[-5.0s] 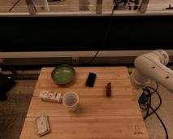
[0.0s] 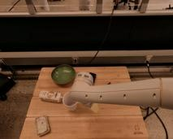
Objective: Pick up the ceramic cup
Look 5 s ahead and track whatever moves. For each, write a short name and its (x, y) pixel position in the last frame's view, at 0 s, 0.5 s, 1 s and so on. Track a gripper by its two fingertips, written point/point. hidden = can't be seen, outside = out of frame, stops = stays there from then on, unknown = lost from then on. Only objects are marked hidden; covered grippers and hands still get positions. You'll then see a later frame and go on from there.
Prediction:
robot's right gripper: (96, 112)/(80, 99) (95, 112)/(80, 99) (94, 112)/(79, 98) (94, 111)/(78, 98) (94, 107)/(79, 95) (93, 103)/(78, 91) (91, 107)/(74, 95) (87, 110)/(69, 100) (85, 110)/(70, 102) (79, 108)/(74, 105) (77, 105)/(76, 105)

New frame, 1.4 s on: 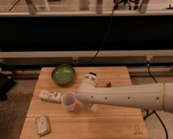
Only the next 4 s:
white cup: (69, 101) (69, 101) (69, 101) (69, 101) (69, 101) (70, 101) (72, 102) (73, 101) (75, 97)
robot's right gripper: (94, 111)/(79, 98) (94, 109)/(79, 96) (93, 103)/(78, 91) (91, 106)/(74, 94) (87, 110)/(69, 99) (86, 111)/(69, 101) (80, 108)/(73, 105) (77, 106)/(76, 105) (80, 100)/(79, 100)

